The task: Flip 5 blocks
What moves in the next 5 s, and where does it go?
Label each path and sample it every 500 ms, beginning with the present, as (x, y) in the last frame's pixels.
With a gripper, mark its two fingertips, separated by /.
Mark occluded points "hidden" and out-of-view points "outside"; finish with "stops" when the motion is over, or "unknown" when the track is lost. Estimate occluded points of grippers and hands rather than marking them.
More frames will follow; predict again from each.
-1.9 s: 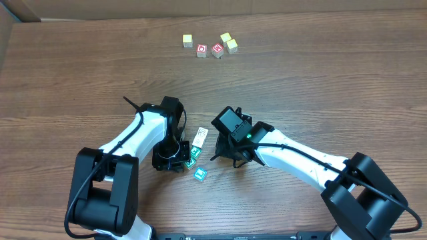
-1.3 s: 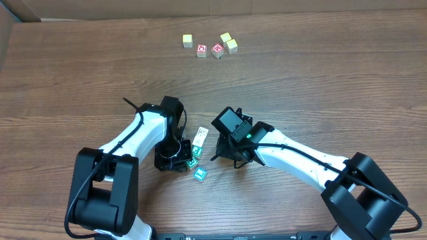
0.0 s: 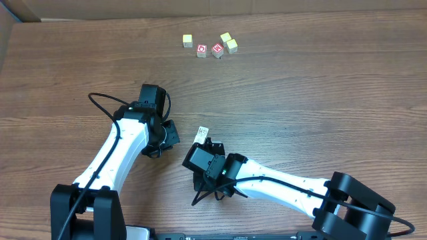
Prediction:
blue letter block: hidden hidden (199, 174) hidden (198, 173) (198, 173) (198, 173) (193, 173) (189, 173) stops
robot's left gripper: (167, 144)/(167, 144) (167, 143)/(167, 143) (167, 143)/(167, 143) (167, 143)/(167, 143) (167, 143)/(167, 143) (167, 144)/(167, 144) (167, 145)/(167, 145) (167, 144)/(167, 144) (166, 152)/(167, 152) (178, 164)/(178, 164) (185, 162)/(185, 161)
robot's right gripper: (206, 180)/(206, 180) (206, 178)/(206, 178) (212, 173)/(212, 173) (203, 176)/(204, 176) (203, 174)/(203, 174) (205, 169)/(205, 169) (205, 179)/(205, 179) (199, 179)/(199, 179) (197, 178)/(197, 178) (216, 168)/(216, 168) (214, 162)/(214, 162)

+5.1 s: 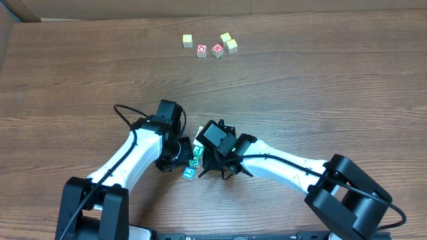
robot's left gripper: (184, 161)/(184, 161) (181, 150)/(181, 150) (183, 150)/(183, 150) (183, 151)/(184, 151) (184, 151)/(184, 151) (183, 152)/(183, 152) (184, 163)/(184, 163) (186, 158)/(186, 158) (175, 164)/(175, 164) (180, 176)/(180, 176) (183, 175)/(183, 175)
robot's right gripper: (212, 161)/(212, 161) (209, 156)/(209, 156) (206, 153)/(206, 153) (206, 152)/(206, 152) (206, 152)/(206, 152) (204, 151)/(204, 151) (208, 159)/(208, 159) (204, 162)/(204, 162) (206, 164)/(206, 164) stops

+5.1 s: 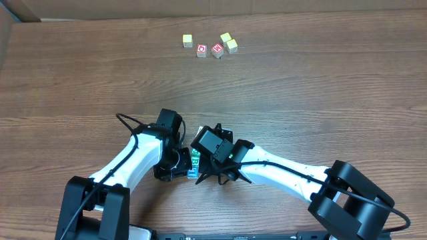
blue letter block: (193, 173) (193, 173) (193, 173) (193, 173) (193, 173) hidden hidden hidden hidden (197, 165) (197, 165)
robot's left gripper: (183, 173)/(183, 173) (183, 140)/(183, 140) (199, 99)/(199, 99) (208, 116)/(208, 116) (207, 116)/(207, 116) (205, 114)/(205, 114) (205, 112)/(205, 112) (197, 109)/(197, 109) (195, 104)/(195, 104) (184, 106)/(184, 106) (188, 130)/(188, 130)
robot's right gripper: (210, 165)/(210, 165) (207, 174)/(207, 174) (217, 185)/(217, 185) (197, 189)/(197, 189) (189, 195)/(189, 195) (191, 184)/(191, 184) (193, 181)/(193, 181) (197, 174)/(197, 174) (201, 175)/(201, 175) (221, 126)/(222, 126) (224, 134)/(225, 134)

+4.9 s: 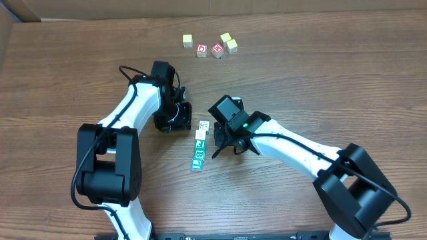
robot's left gripper: (188, 128)/(188, 128) (195, 133)/(195, 133) (190, 138)/(190, 138) (186, 151)/(186, 151) (185, 159)/(185, 159) (186, 162)/(186, 162) (189, 162)/(189, 162) (190, 162)/(190, 162) (189, 156)/(189, 156) (184, 164)/(184, 164) (187, 165)/(187, 165)
robot's right gripper: (225, 134)/(225, 134) (221, 131)/(222, 131) (225, 135)/(225, 135) (224, 148)/(224, 148) stops

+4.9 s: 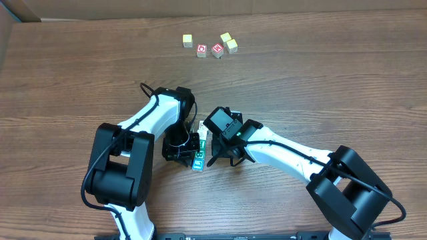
robot's left gripper: (188, 166)/(188, 166) (187, 166)/(187, 166) (189, 167)/(189, 167) (188, 166)/(188, 166) (187, 142)/(187, 142) (188, 137)/(188, 137) (188, 137)/(188, 137) (188, 137)/(188, 137) (188, 137)/(188, 137) (174, 126)/(174, 126) (127, 114)/(159, 102)
robot's right gripper: (224, 148)/(224, 148) (224, 148)/(224, 148) (224, 148)/(224, 148) (224, 148)/(224, 148) (219, 136)/(219, 136) (218, 132)/(219, 132) (214, 129)/(215, 129) (211, 129)/(211, 129) (211, 129)/(211, 129) (227, 121)/(230, 121) (255, 111)/(286, 113)

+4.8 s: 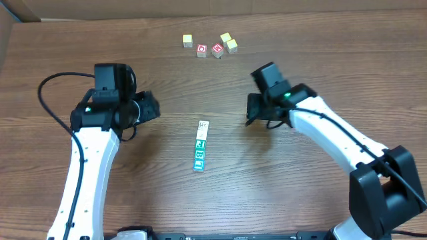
robot's left gripper: (137, 111)/(154, 104) (126, 114)/(158, 102) stops
robot's right gripper: (249, 108)/(266, 110) (257, 110)/(287, 113) (257, 110)/(288, 113) (257, 109)/(288, 112) (275, 85)/(311, 87) (355, 114)/(395, 114) (374, 146)/(409, 143) (357, 141)/(402, 128) (325, 130)/(363, 124) (313, 137)/(350, 131) (313, 137)/(350, 131)

